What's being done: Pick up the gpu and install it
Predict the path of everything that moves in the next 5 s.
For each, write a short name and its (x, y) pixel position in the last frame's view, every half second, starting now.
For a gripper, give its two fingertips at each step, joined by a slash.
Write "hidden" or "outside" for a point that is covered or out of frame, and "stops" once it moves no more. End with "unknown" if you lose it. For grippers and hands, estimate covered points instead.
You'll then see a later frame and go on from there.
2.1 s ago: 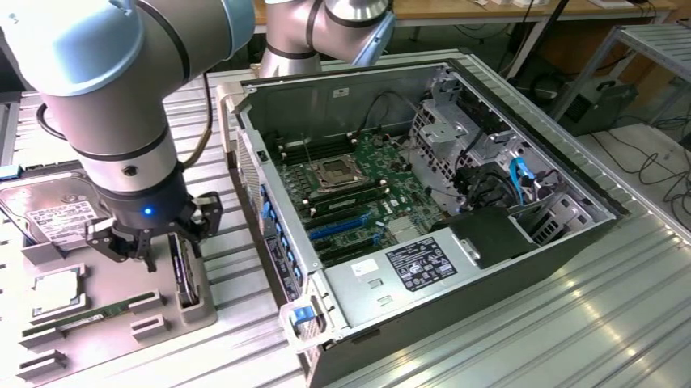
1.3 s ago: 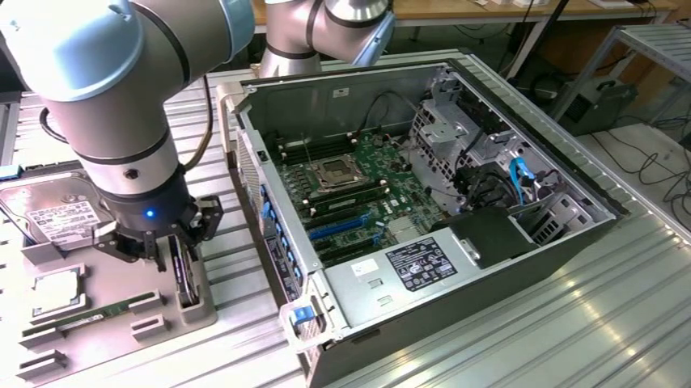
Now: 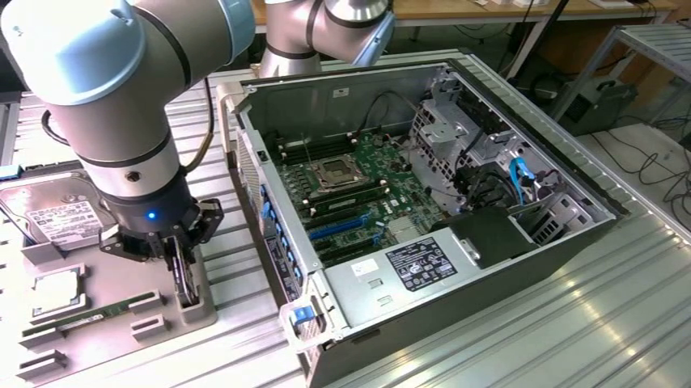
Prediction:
graphics card with black fan: (182, 264) (182, 264) (182, 264) (182, 264) (182, 264) (182, 264) (181, 262) (179, 258) (177, 253) (174, 248) (172, 244)
gripper: (189, 261)/(173, 266) (189, 262)/(175, 266) (190, 262)/(176, 266) (191, 262)/(177, 266) (191, 262)/(177, 266) (191, 262)/(177, 266) (190, 258)/(175, 262) (188, 253)/(173, 257) (186, 248)/(171, 252) (184, 243)/(169, 248) (183, 238)/(167, 243)

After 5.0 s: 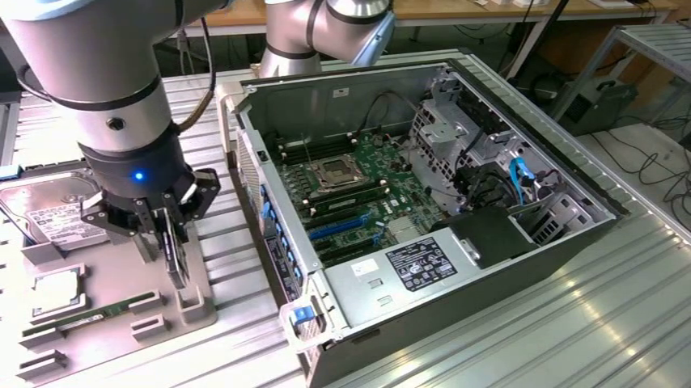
graphics card with black fan: (172, 244) (170, 237) (167, 232) (165, 227) (162, 220) (158, 212) (154, 204) (151, 193) (147, 181) (142, 169) (138, 151)
gripper: (183, 238)/(167, 243) (181, 233)/(165, 238) (179, 229)/(163, 234) (178, 224)/(161, 229) (175, 218)/(158, 223) (173, 212)/(155, 216) (171, 204)/(152, 209) (168, 196)/(149, 201) (164, 187)/(145, 192) (161, 177)/(141, 182) (157, 166)/(136, 171)

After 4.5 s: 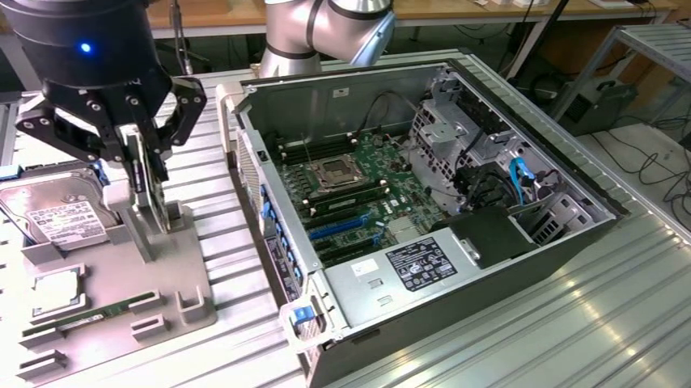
graphics card with black fan: (142, 169) (138, 151) (146, 135) (209, 125) (256, 117) (284, 114) (297, 112) (309, 109) (320, 107) (331, 105) (341, 103)
gripper: (161, 177)/(141, 182) (157, 166)/(136, 171) (158, 142)/(136, 146) (208, 133)/(188, 137) (262, 124)/(244, 127) (286, 120)/(269, 123) (298, 118)/(281, 121) (310, 116)/(293, 119) (320, 114)/(304, 117) (330, 112)/(314, 115) (340, 111)/(325, 114)

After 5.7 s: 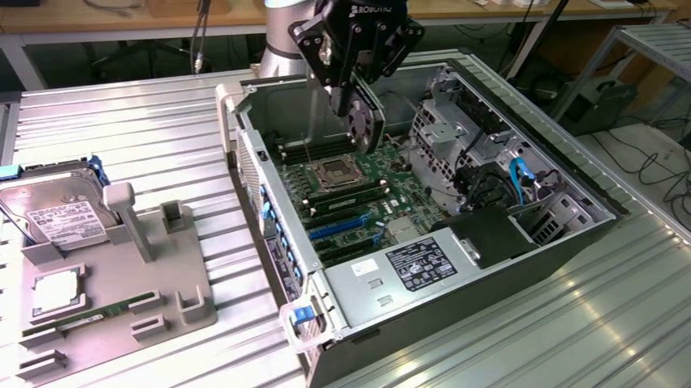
graphics card with black fan: (356, 100) (367, 98) (377, 96) (385, 94) (393, 92) (401, 89) (406, 88) (411, 86) (416, 85) stops
gripper: (355, 108)/(340, 111) (368, 105)/(353, 108) (374, 103)/(360, 106) (380, 100)/(366, 102) (389, 97)/(376, 100) (398, 95)/(385, 97) (407, 91)/(395, 94) (415, 88)/(403, 91) stops

